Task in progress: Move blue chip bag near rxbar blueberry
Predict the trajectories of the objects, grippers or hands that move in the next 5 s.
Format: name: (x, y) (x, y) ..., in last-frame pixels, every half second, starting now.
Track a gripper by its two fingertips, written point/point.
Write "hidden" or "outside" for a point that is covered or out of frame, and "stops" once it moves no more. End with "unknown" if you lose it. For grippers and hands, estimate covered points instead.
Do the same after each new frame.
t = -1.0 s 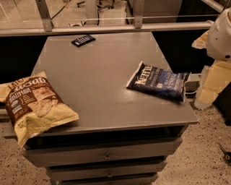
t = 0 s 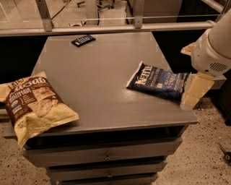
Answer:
blue chip bag: (159, 82) (159, 82) (159, 82) (156, 78) (154, 74) (158, 67) (158, 64) (154, 60) (144, 49) (133, 39) (122, 34)
robot gripper with yellow fingers: (186, 108)/(182, 51) (174, 103)/(175, 53) (170, 98)/(174, 59) (168, 89)/(171, 65) (169, 76)/(170, 68) (171, 67)/(172, 60) (171, 64)/(172, 57) (166, 60)/(168, 54) (154, 50)/(156, 44) (142, 39)/(144, 35) (130, 34)/(132, 31)

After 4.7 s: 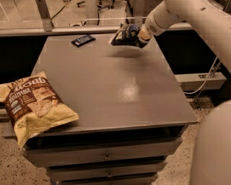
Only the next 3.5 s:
blue chip bag: (130, 36) (118, 33) (112, 34) (107, 37) (102, 39) (103, 40) stops
robot gripper with yellow fingers: (138, 36)/(140, 32) (126, 33)/(128, 30) (119, 34)/(120, 30) (113, 36)/(115, 32) (108, 38)/(109, 33) (108, 41)/(113, 30) (107, 44)/(116, 26) (127, 43)/(141, 15)

